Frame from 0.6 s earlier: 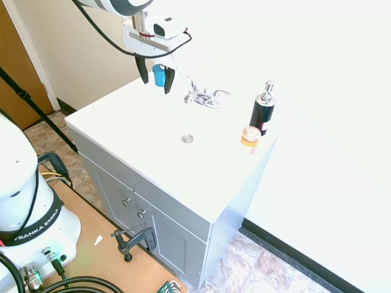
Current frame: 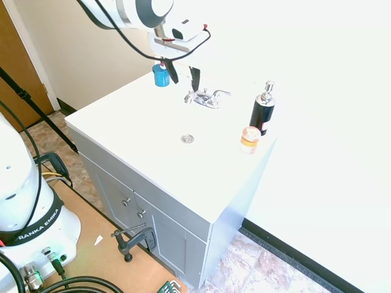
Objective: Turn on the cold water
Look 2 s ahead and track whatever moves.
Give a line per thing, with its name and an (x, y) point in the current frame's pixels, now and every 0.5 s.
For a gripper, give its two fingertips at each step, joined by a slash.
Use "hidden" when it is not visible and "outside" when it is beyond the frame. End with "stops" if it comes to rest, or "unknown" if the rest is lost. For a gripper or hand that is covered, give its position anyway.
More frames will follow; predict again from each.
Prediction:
robot gripper: (177, 84)/(195, 92) (207, 82)/(226, 88) (226, 85)/(245, 88) (227, 92)/(246, 94) (220, 96)/(239, 100)

